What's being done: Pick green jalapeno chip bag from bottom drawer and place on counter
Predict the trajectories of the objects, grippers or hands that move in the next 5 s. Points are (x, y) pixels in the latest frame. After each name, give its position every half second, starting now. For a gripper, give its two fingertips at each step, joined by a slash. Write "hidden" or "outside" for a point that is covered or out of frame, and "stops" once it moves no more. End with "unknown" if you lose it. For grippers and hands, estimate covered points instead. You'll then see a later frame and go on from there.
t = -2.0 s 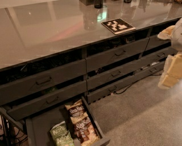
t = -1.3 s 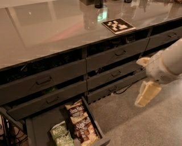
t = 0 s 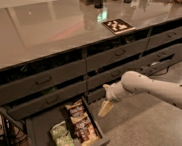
white gripper with yellow fingers: (103, 86)/(100, 115) (100, 89)/(97, 118) (92, 94)/(91, 122) (83, 100)/(84, 126) (79, 105)/(81, 130) (78, 109)/(78, 132) (73, 112)/(75, 135) (68, 117)/(73, 138) (67, 121)/(72, 142) (66, 123)/(72, 145) (65, 124)/(72, 145)

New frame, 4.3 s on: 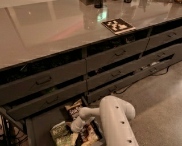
green jalapeno chip bag: (65, 143) (65, 143) (65, 143) (65, 143) (66, 144) (66, 144) (66, 145) (65, 143) (66, 141) (70, 138) (75, 135)
white gripper with yellow fingers: (66, 123)/(72, 145) (65, 124)/(72, 145) (64, 125)/(71, 145) (62, 132)/(70, 145) (61, 136)/(68, 145) (61, 138)/(67, 145) (60, 141)/(64, 145) (60, 140)/(64, 144) (61, 139)/(64, 143) (68, 136)/(69, 139) (75, 133)/(76, 136)

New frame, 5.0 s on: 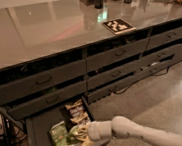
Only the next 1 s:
green jalapeno chip bag: (75, 135) (81, 129) (86, 121)
white gripper with yellow fingers: (75, 133)/(76, 136) (82, 129)/(82, 132) (85, 122)/(85, 125)

